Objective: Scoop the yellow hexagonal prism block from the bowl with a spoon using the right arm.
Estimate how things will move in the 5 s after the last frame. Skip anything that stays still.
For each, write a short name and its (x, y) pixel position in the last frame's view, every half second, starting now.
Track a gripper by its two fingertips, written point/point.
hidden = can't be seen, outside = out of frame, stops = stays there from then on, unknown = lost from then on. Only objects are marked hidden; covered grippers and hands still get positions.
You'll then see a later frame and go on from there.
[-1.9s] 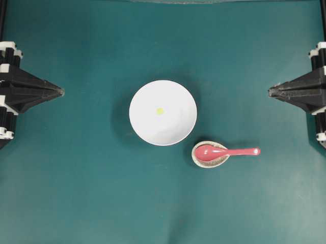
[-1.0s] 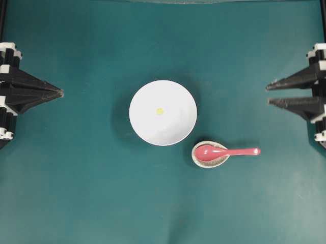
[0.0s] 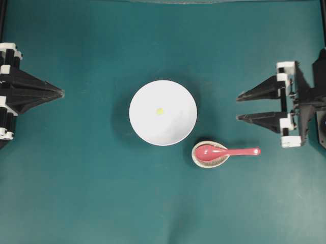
robot's right gripper: (243, 124)/(242, 91) (241, 140)/(238, 110) (240, 154)/(235, 125) (237, 161)/(234, 133) (238, 163)/(235, 138) (239, 163)/(237, 139) (241, 163)/(238, 138) (240, 163)/(238, 138) (239, 163)/(237, 139) (239, 162)/(237, 137) (235, 159)/(234, 142)

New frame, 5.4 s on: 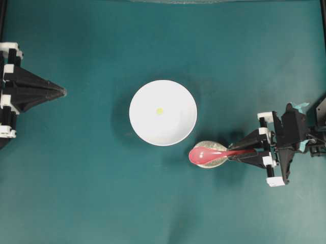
red ceramic spoon: (218, 155) (207, 140) (195, 133) (188, 116) (182, 112) (182, 114) (178, 114) (173, 112) (167, 108) (163, 108) (160, 107)
yellow hexagonal block: (160, 111) (160, 111) (160, 111) (160, 111) (160, 111) (160, 111) (157, 111) (153, 110) (146, 109) (141, 109) (139, 108)
robot's right gripper: (234, 161)/(232, 143) (224, 148)/(224, 132) (212, 138)/(214, 122) (205, 125)/(209, 110) (196, 119)/(202, 104) (195, 121)/(201, 105) (191, 121)/(197, 106) (183, 117)/(189, 102) (177, 114)/(182, 99) (171, 113)/(176, 98) (167, 112)/(172, 97)

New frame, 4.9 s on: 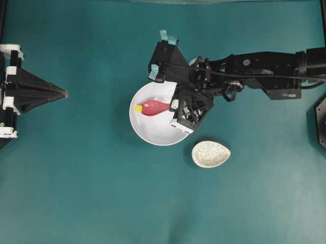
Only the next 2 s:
red ceramic spoon: (160, 107) (157, 108) (155, 101) (161, 93) (169, 90)
yellow hexagonal block: (139, 108) (142, 108) (141, 100) (147, 92) (155, 88)
robot's right gripper: (169, 112)/(174, 97) (166, 113)/(172, 98) (169, 108)/(174, 92) (181, 101)/(185, 84) (191, 98)/(195, 81)

